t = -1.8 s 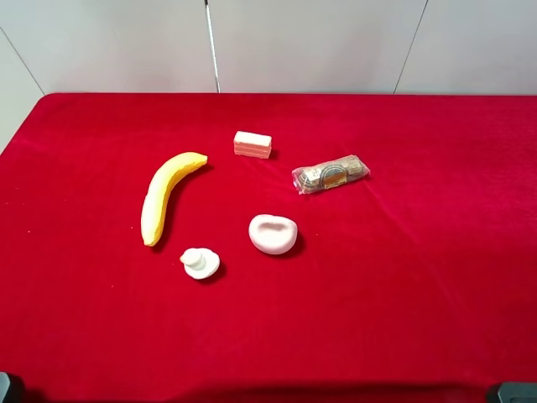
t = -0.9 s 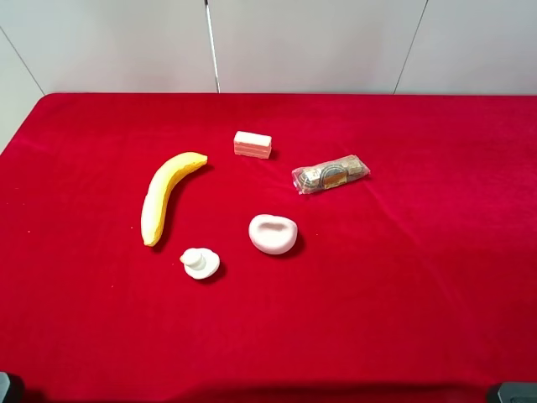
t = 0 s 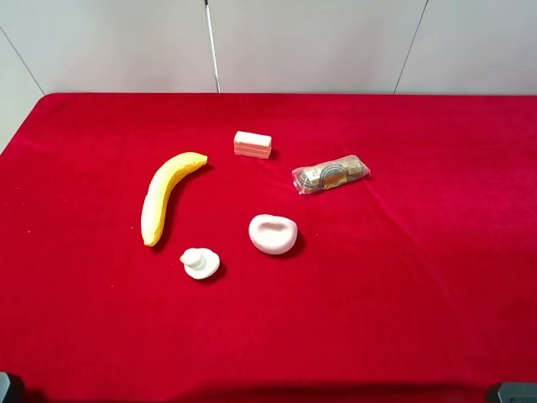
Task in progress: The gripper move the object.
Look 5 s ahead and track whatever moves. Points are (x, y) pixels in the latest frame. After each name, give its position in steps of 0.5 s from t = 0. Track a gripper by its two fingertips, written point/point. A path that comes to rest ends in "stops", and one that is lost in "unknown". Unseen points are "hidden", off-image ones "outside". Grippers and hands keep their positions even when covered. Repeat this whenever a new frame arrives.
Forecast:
black robot gripper: outside outside outside outside outside (97, 161)/(92, 151) (149, 175)/(136, 164) (175, 186)/(154, 171) (177, 200)/(152, 180) (179, 214)/(149, 190) (174, 214)/(151, 193)

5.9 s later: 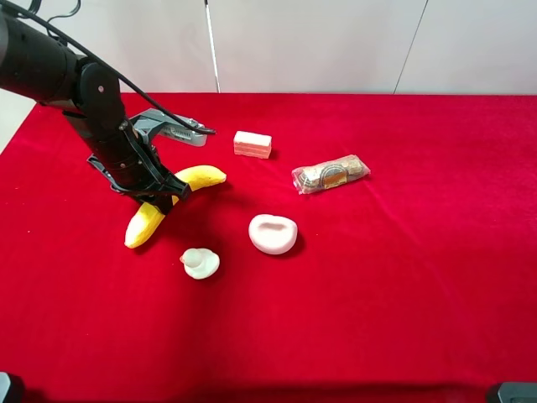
yellow banana: (169, 200) (169, 187) (193, 155) (239, 119) (294, 95) (353, 89) (402, 118) (417, 186) (395, 223) (374, 239) (370, 242)
black robot gripper: (167, 213)/(154, 198) (167, 201)/(153, 185) (189, 170)/(173, 151) (232, 135)/(215, 114) (282, 115)/(263, 93) (336, 114)/(317, 92) (379, 144)/(362, 121) (392, 206)/(382, 182) (376, 238)/(369, 216) (359, 251)/(354, 230) (356, 254)/(351, 233)

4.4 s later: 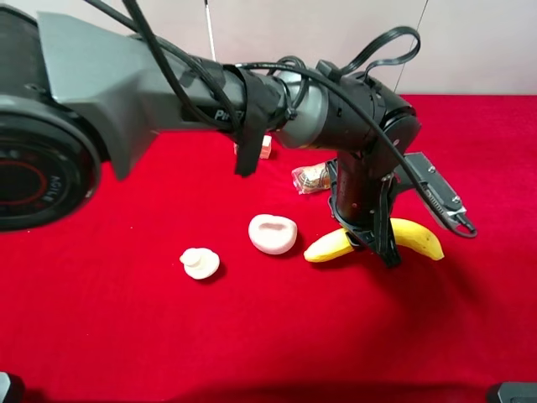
black robot gripper: (361, 250)/(356, 228) (356, 254)/(351, 232) (356, 254)/(351, 233) (358, 261)/(348, 226) (363, 272)/(343, 216) (368, 265)/(346, 206) (376, 236)/(347, 170) (355, 214)/(322, 145) (294, 212)/(257, 147) (232, 210)/(192, 149) (110, 289)/(72, 236)

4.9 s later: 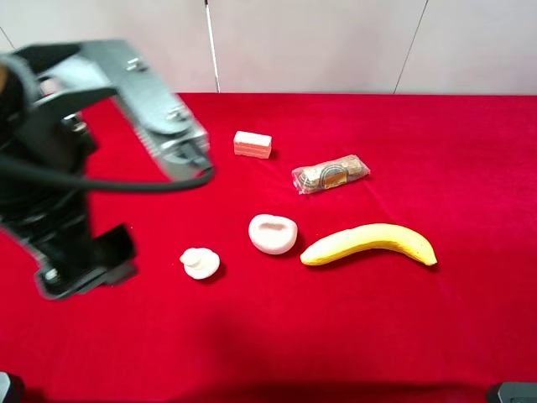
black robot gripper: (122, 280)/(84, 225) (45, 335)/(7, 291) outside outside outside outside outside outside outside outside outside

